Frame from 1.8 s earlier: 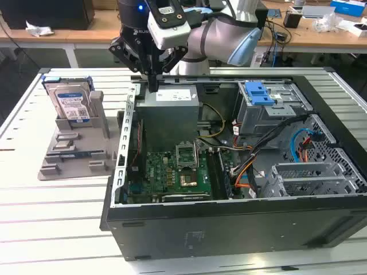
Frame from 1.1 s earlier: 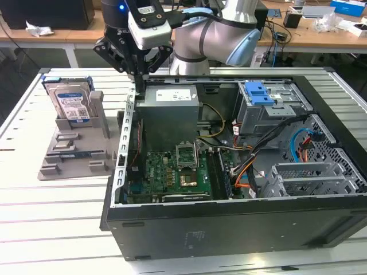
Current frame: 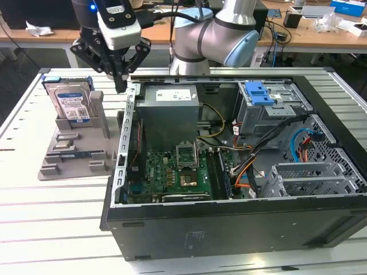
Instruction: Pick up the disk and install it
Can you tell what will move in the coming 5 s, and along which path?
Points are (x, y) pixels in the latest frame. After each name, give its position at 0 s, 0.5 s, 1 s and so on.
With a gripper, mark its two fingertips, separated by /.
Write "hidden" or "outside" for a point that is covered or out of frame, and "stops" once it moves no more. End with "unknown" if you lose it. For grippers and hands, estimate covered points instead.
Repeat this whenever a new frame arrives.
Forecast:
gripper: (126, 91)/(126, 91) (117, 92)/(117, 92) (109, 92)/(109, 92) (104, 92)/(104, 92) (99, 92)/(98, 92) (94, 92)/(94, 92) (88, 92)/(88, 92) (80, 92)/(79, 92) (72, 92)/(72, 92) (65, 92)/(65, 92) (59, 92)/(59, 92)

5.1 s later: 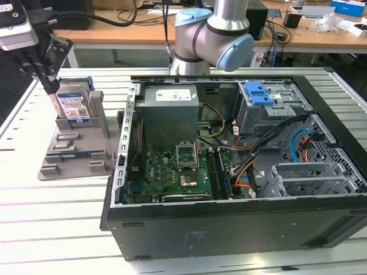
gripper: (57, 92)/(57, 92) (51, 92)/(50, 92) (44, 92)/(43, 92) (39, 92)/(38, 92) (33, 92)/(32, 92) (26, 93)/(26, 93) (21, 93)/(20, 93) (14, 93)/(14, 93) (14, 91)/(14, 91) (17, 88)/(17, 88) (17, 88)/(17, 88)

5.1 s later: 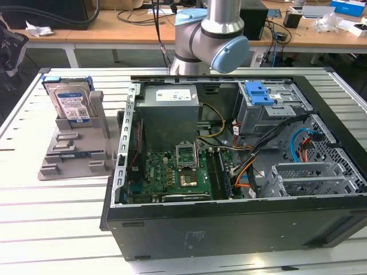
gripper: (17, 88)/(17, 88) (18, 87)/(17, 87) (19, 86)/(18, 86) (20, 83)/(20, 83) (22, 82)/(21, 82) (26, 79)/(25, 79) (30, 76)/(30, 76) (34, 74)/(34, 74) (39, 72)/(39, 72) (42, 71)/(42, 71) (42, 71)/(42, 71)

